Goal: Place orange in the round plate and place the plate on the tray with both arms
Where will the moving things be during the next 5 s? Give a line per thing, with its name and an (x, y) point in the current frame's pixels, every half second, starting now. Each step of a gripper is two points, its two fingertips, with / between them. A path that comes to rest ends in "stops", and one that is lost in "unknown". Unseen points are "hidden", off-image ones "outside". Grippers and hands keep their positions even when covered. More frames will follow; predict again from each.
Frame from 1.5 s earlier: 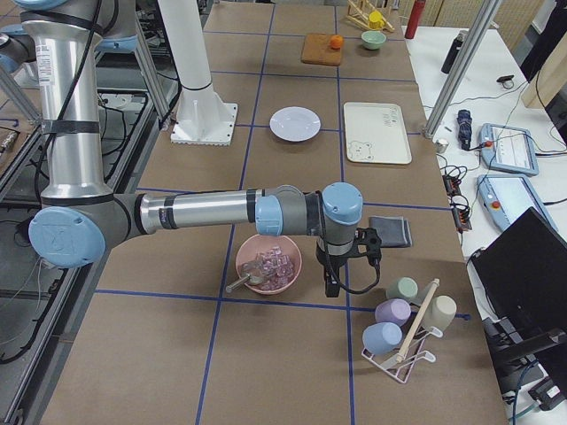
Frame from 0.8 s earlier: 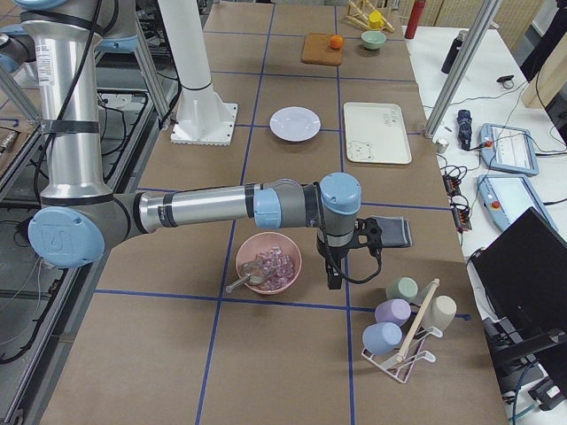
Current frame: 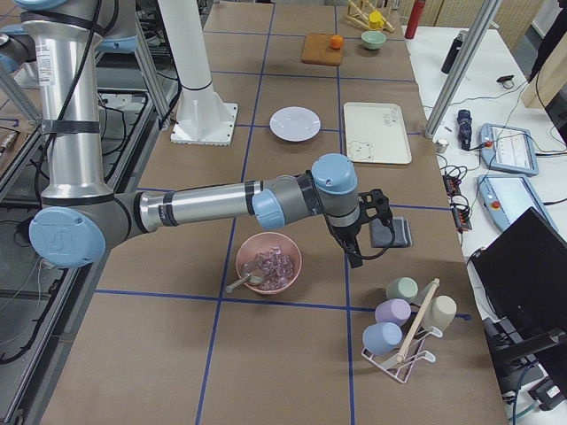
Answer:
robot's left gripper: outside outside outside (343, 15)/(340, 22) (342, 28)/(339, 36) (339, 37)/(336, 45) (340, 38)/(337, 46) (339, 39)/(337, 47) (338, 40)/(336, 47) (340, 35)/(338, 41) (347, 43)/(347, 50)
robot's right gripper: (345, 234)/(355, 262) (353, 216)/(363, 243) (352, 173)/(359, 197) (342, 161)/(344, 182) (339, 155)/(341, 175) (339, 155)/(341, 175) (338, 156)/(340, 176) (338, 158)/(340, 177) (338, 159)/(341, 178) (338, 155)/(340, 174) (337, 150)/(339, 170)

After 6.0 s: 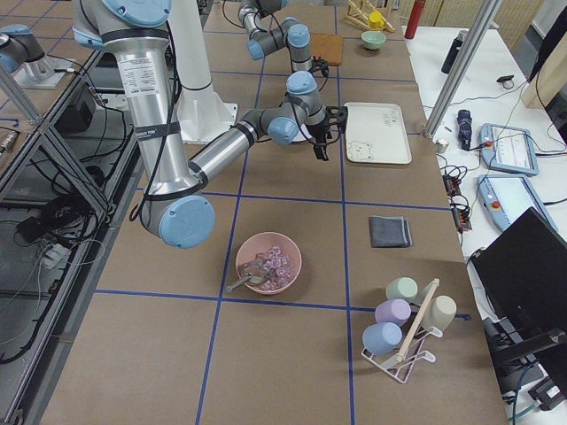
robot's left gripper: (305, 100)/(309, 109) (294, 114)/(298, 124) (294, 114)/(297, 125) (306, 92)/(308, 104) (338, 45)/(337, 57) (350, 2)/(345, 13) outside outside stops
robot's right gripper: (330, 140)/(326, 160) (325, 138)/(321, 158) (323, 138)/(320, 157) (317, 130)/(312, 150) (301, 120)/(292, 138) (289, 112)/(279, 131) (281, 106)/(272, 126) (280, 114)/(272, 129) (285, 119)/(276, 131) (291, 128)/(282, 140) (293, 130)/(284, 141)

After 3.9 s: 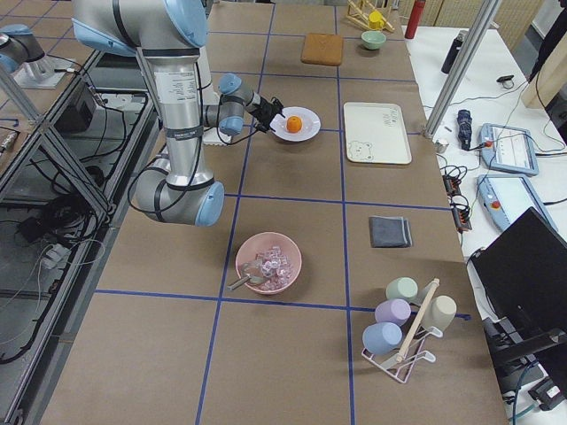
orange: (294, 124) (295, 123) (295, 122) (296, 121) (298, 119) (300, 116) (308, 115) (319, 113) (335, 109) (352, 106) (371, 114)
white round plate: (295, 124) (296, 123) (297, 122) (298, 121) (300, 119) (302, 116) (305, 113) (312, 110) (328, 105) (345, 102) (365, 110)
robot's right gripper: (283, 118)/(275, 131) (290, 126)/(281, 138) (293, 130)/(284, 142) (292, 129)/(285, 139) (286, 130)/(283, 134) (290, 121)/(288, 123) (294, 117)/(293, 118) (296, 113)/(295, 114) (304, 108)/(303, 109) (331, 105)/(331, 106) (358, 111)/(358, 112)

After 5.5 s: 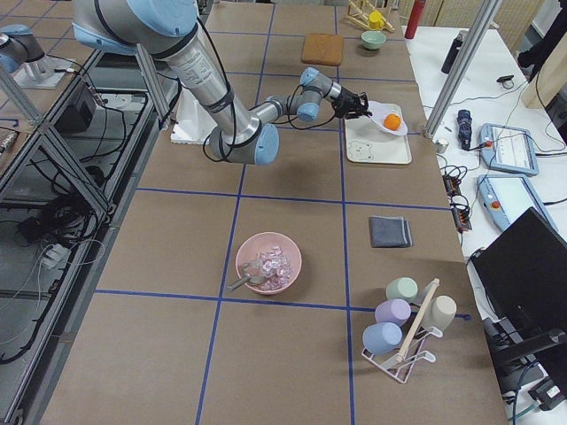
robot's right gripper: (371, 116)/(370, 117) (367, 117)/(362, 123) (354, 114)/(343, 131) (360, 143)/(357, 160) (375, 189)/(384, 210) (352, 240)/(362, 269) (321, 269)/(327, 300) (306, 282)/(310, 314) (313, 272)/(320, 303) (314, 270)/(322, 301) (314, 266)/(322, 297)

